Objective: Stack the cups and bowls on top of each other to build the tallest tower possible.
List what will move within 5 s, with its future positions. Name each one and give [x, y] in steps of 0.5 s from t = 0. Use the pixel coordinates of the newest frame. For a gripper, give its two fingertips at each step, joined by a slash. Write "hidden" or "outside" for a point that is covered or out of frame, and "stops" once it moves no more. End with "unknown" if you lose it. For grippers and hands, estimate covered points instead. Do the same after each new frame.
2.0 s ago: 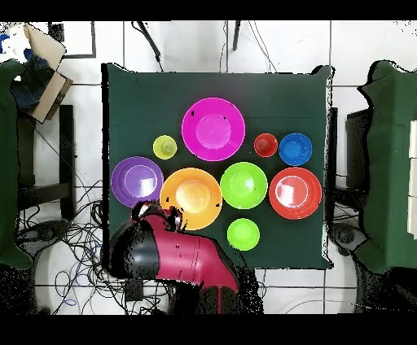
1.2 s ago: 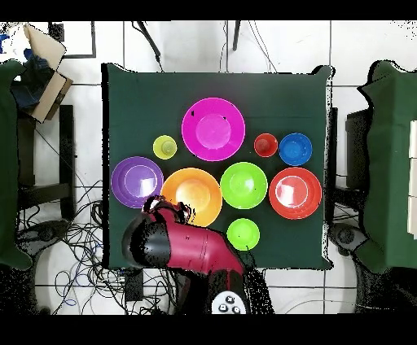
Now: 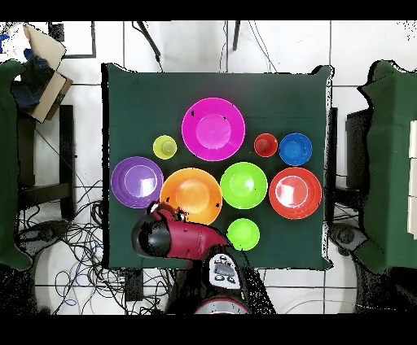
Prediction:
gripper: [165, 203]/[177, 207] [164, 196]/[177, 200] [155, 187]/[168, 192] [136, 178]/[149, 184] [130, 161]/[143, 168] [134, 142]/[146, 149] [131, 130]/[144, 137] [124, 130]/[136, 136] [117, 138]/[129, 144] [116, 150]/[127, 157] [112, 155]/[122, 162]

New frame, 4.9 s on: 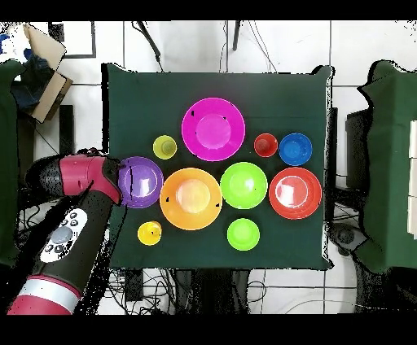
purple bowl: [137, 182] [137, 182] [137, 182] [138, 183] [140, 182] [138, 180] [128, 176] [117, 176] [119, 195] [132, 207] [152, 210]
gripper: [112, 155]/[122, 162] [115, 156]/[125, 163] [119, 160]/[128, 167] [118, 163]/[127, 169] [124, 164]/[124, 164] [120, 161]/[120, 161] [109, 153]/[109, 153] [92, 154]/[92, 154] [93, 172]/[93, 172] [109, 184]/[109, 184] [130, 186]/[130, 186]

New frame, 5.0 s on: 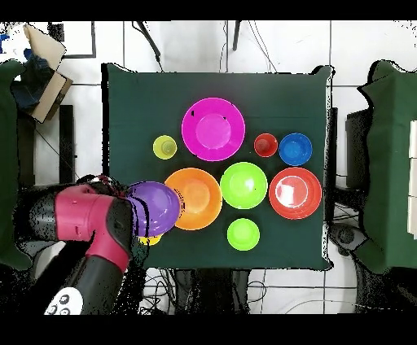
purple bowl: [152, 210] [180, 202] [207, 205] [213, 200] [199, 200] [193, 199] stops
gripper: [130, 186]/[130, 186] [161, 179]/[161, 179] [190, 182]/[190, 182] [196, 178]/[196, 178] [183, 178]/[183, 178] [177, 178]/[177, 178] [175, 180]/[175, 180] [174, 182]/[174, 182] [165, 180]/[175, 188] [161, 182]/[172, 191] [160, 181]/[170, 190]

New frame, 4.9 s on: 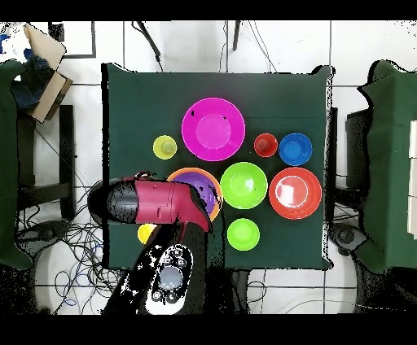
gripper: [160, 181]/[170, 190] [159, 178]/[170, 188] [164, 167]/[175, 177] [195, 160]/[205, 171] [213, 157]/[223, 169] [213, 150]/[223, 161] [209, 146]/[219, 156] [211, 144]/[221, 154] [227, 136]/[237, 146] [232, 126]/[243, 136] [225, 123]/[235, 132]

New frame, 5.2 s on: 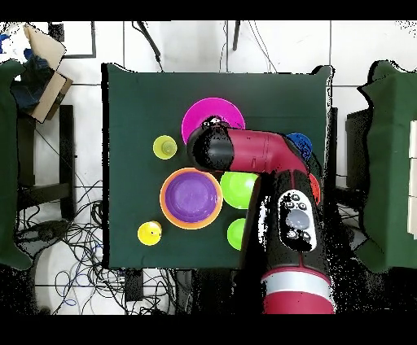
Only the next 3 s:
gripper: [221, 123]/[231, 132] [213, 126]/[224, 134] [214, 126]/[224, 135] [215, 127]/[225, 136] [221, 140]/[231, 150] [231, 134]/[241, 144] [240, 127]/[252, 135]

